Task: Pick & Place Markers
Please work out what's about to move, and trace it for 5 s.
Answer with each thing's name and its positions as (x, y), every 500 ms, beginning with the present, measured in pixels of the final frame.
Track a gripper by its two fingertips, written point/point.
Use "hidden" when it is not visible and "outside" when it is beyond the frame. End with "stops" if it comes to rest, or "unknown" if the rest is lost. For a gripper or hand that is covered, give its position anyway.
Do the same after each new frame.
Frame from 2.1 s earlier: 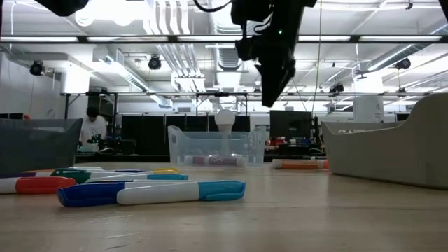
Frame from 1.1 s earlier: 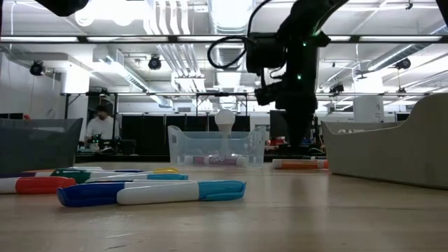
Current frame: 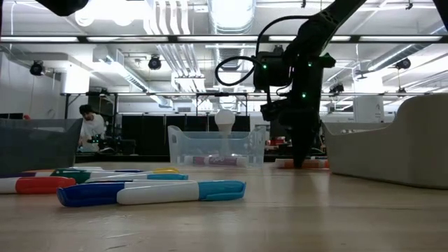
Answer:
orange Expo marker: (303, 163) (305, 161) (280, 124) (261, 120) (247, 139) (232, 157) (230, 161) stops
robot's right gripper: (295, 167)/(296, 166) (297, 164)/(297, 164) (285, 126)/(286, 125) (214, 86)/(215, 88) (214, 128)/(216, 129) (221, 120)/(225, 120) (266, 100)/(268, 99) (293, 119)/(297, 118) (326, 136)/(330, 136) (344, 149)/(347, 149) (344, 156)/(346, 156)

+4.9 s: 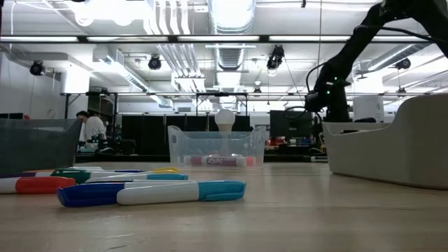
dark green Expo marker: (323, 159) (318, 160) (305, 160) (293, 161) (283, 162) (281, 162) (281, 162) (285, 162) (289, 162) (287, 162) (287, 146)
pink Expo marker: hidden hidden hidden (321, 160) (316, 160) (309, 161) (306, 161) (312, 160) (316, 160) (311, 160) (308, 160)
robot's right gripper: (343, 154)/(346, 154) (340, 164)/(342, 163) (310, 139)/(312, 140) (287, 138)/(292, 139) (287, 159)/(293, 159) (293, 160)/(297, 160) (297, 154)/(303, 154) (281, 156)/(286, 156) (289, 165)/(294, 163) (293, 167)/(295, 166) (303, 161)/(304, 160)

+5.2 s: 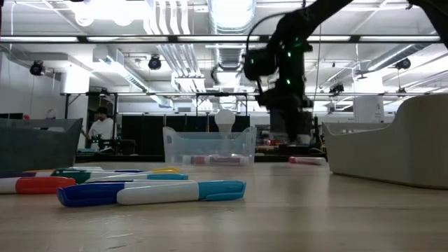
dark green Expo marker: (287, 137) (223, 92) (218, 122) (214, 151) (214, 159) stops
pink Expo marker: (307, 160) (313, 160) (312, 160) (308, 160) (309, 160) (310, 160) (310, 160) (305, 156) (284, 137) (258, 133) (231, 130)
robot's right gripper: (292, 143)/(293, 142) (228, 100)/(229, 101) (223, 127)/(224, 127) (225, 123)/(230, 123) (260, 101)/(268, 102) (290, 129)/(299, 130) (312, 158)/(321, 158) (312, 167)/(317, 167) (289, 142)/(291, 142) (241, 101)/(243, 102) (225, 121)/(227, 122)

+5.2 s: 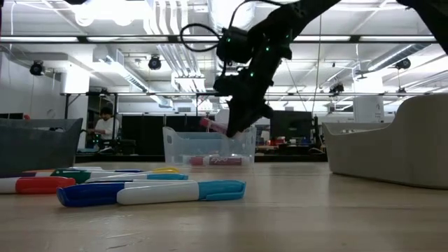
pink Expo marker: (221, 129) (208, 161) stops
robot's left gripper: outside outside outside outside (138, 37)/(132, 26) (153, 78)/(150, 73) (157, 114)/(148, 111) (172, 134)/(173, 135) (171, 156)/(170, 158) (169, 175)/(168, 178) (172, 171)/(172, 172)
robot's right gripper: (228, 135)/(230, 136) (221, 145)/(227, 146) (213, 109)/(221, 113) (191, 42)/(197, 51) outside outside outside outside outside outside outside

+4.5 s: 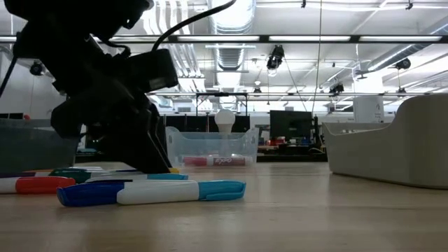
yellow-capped white marker: (141, 173) (143, 172) (157, 157) (160, 153) (156, 124) (125, 62) (68, 84) (42, 119) hidden hidden hidden
robot's left gripper: (169, 175)/(168, 178) (172, 171)/(172, 172) (187, 149)/(187, 150) (187, 149)/(186, 150) (185, 138)/(184, 138) (153, 59)/(152, 58) (94, 82)/(94, 81) (56, 126)/(55, 126) (67, 116)/(64, 115) outside outside
robot's right gripper: outside outside outside (332, 22)/(329, 26) (346, 45)/(342, 47) (344, 57)/(340, 58) stops

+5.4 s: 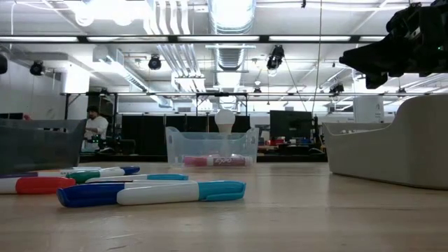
dark gray plastic caddy: (38, 146) (41, 143) (44, 140) (48, 140) (50, 144) stops
robot's left gripper: outside outside outside (4, 118)/(4, 118) (23, 126)/(22, 126) (47, 103)/(34, 99) (78, 74)/(63, 62) (10, 138)/outside (41, 168)/(12, 171) (21, 190)/(9, 193) (21, 142)/(13, 142)

